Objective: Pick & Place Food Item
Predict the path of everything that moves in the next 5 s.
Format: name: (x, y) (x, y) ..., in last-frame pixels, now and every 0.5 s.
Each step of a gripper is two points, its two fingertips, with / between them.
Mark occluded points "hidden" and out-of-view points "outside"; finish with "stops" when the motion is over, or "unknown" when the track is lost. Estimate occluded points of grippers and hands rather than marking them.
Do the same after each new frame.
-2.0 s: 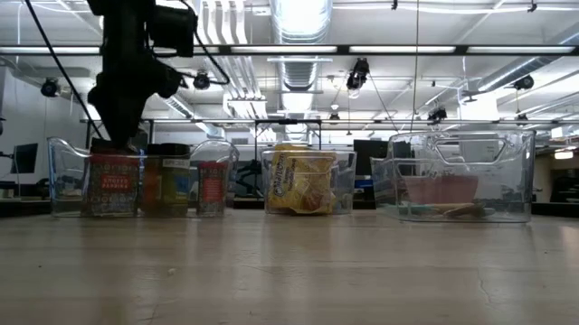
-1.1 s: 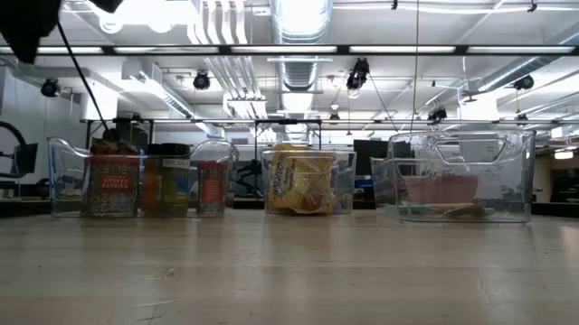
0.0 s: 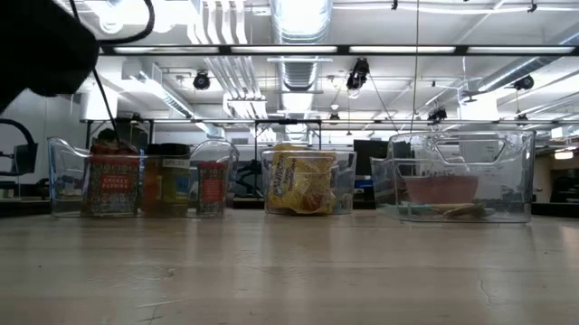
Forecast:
iridescent metal spoon: hidden hidden hidden (3, 215) (20, 172) (159, 108) (276, 71) (311, 52) (323, 39) (325, 29) (327, 20)
robot's left gripper: outside outside outside outside outside (198, 114)/(201, 112) (287, 64)/(289, 62) (314, 43)/(315, 41) (325, 25)/(326, 23) (327, 22)/(328, 20) (329, 17)/(330, 15)
robot's right gripper: outside outside outside outside outside outside outside outside outside/(360, 4) outside/(331, 28) (323, 14)/(328, 39)

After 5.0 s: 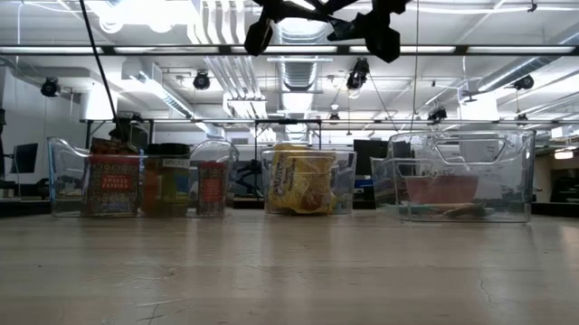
iridescent metal spoon: (327, 20) (334, 19) (340, 24) (363, 29) (411, 52) (443, 79) (468, 103) (459, 126) (452, 156) (456, 176) (456, 188)
robot's left gripper: (329, 17)/(330, 15) (330, 14)/(331, 13) (328, 19)/outside (320, 16)/outside (284, 7)/outside outside outside outside (173, 8)/outside (142, 13)/outside (142, 13)/outside
robot's right gripper: (323, 14)/(328, 39) (325, 25)/(325, 26) (328, 22)/(328, 23) (351, 26)/(351, 27) (406, 52)/(406, 52) (443, 76)/(443, 76) (464, 109)/(464, 109) (453, 121)/(453, 121) (445, 162)/(445, 162) (449, 178)/(449, 178) (448, 196)/(448, 196)

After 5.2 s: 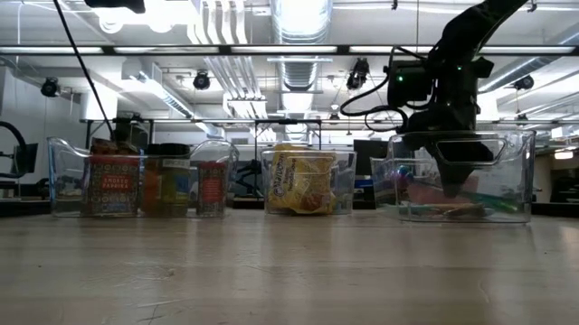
iridescent metal spoon: (454, 193) (454, 193) (452, 198) (448, 205) stops
robot's left gripper: (142, 13)/outside (142, 13)/outside (142, 13)/outside (142, 13)/outside (132, 8)/outside (121, 6)/outside (14, 55)/outside outside outside outside outside
robot's right gripper: (448, 199)/(448, 199) (447, 198)/(447, 198) (448, 198)/(448, 198) (443, 198)/(450, 201) (441, 195)/(453, 201) (433, 177)/(446, 186) (429, 108)/(437, 121) (445, 92)/(451, 109) (445, 50)/(444, 74) (458, 3)/(450, 36) (458, 4)/(450, 37)

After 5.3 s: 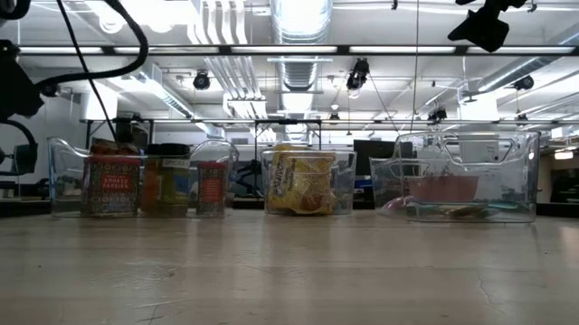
yellow and clear food packet: hidden hidden hidden hidden hidden (142, 107) (280, 73) (303, 65) (295, 96) (308, 123) (310, 142)
robot's left gripper: outside outside outside outside outside (172, 22)/(172, 22) (282, 13)/(282, 13) (299, 20)/(299, 20) (290, 60)/(290, 59) (307, 94)/(307, 94) (303, 122)/(303, 122)
robot's right gripper: (458, 4)/(450, 37) (459, 3)/(450, 37) (458, 3)/(450, 37) (458, 4)/(449, 37) (459, 4)/(449, 37) (459, 5)/(449, 36) (460, 5)/(448, 36) (463, 0)/(451, 32) (448, 10)/(445, 39) (433, 21)/(434, 49) (430, 26)/(432, 54)

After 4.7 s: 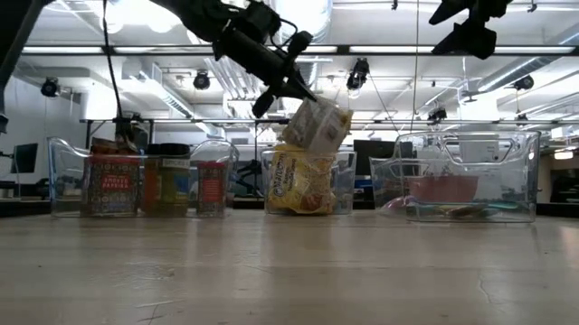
yellow and clear food packet: (317, 128) (306, 152) (302, 161) (302, 162) (301, 162) (302, 162) (303, 163) (303, 168) (305, 184) stops
robot's left gripper: (315, 99)/(315, 99) (299, 127)/(299, 127) (291, 139)/(291, 139) (288, 140)/(288, 140) (287, 141)/(287, 141) (284, 143)/(290, 139) (280, 145)/(293, 137) (276, 142)/(291, 132) (269, 127)/(284, 117) (278, 77)/(289, 60) (268, 22)/(278, 1)
robot's right gripper: (431, 24)/(433, 52) (429, 26)/(431, 54) (420, 33)/(424, 59) (414, 33)/(419, 60) (414, 32)/(419, 59) (414, 32)/(419, 59) (414, 32)/(419, 59) (414, 32)/(419, 59) (414, 32)/(419, 58) (417, 23)/(420, 51) (425, 3)/(427, 33)

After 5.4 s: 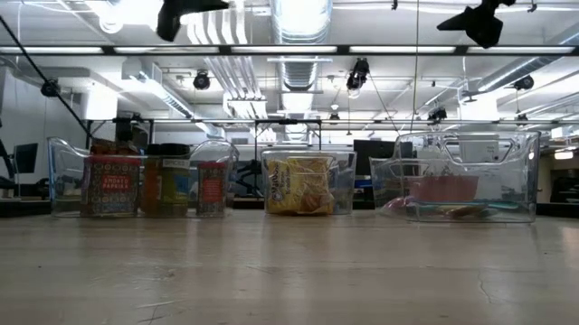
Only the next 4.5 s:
robot's left gripper: (232, 4)/outside (201, 34)/(205, 9) (185, 63)/(184, 38) (166, 93)/(164, 70) (158, 127)/(156, 112) (157, 126)/(155, 113) (155, 130)/(154, 118) (152, 137)/(151, 125) (149, 144)/(148, 134) (149, 144)/(148, 134)
robot's right gripper: outside/(436, 26) outside/(451, 16) (435, 17)/(426, 47) (439, 41)/(431, 69) (464, 28)/(448, 59) (465, 46)/(446, 78) (457, 70)/(443, 99) stops

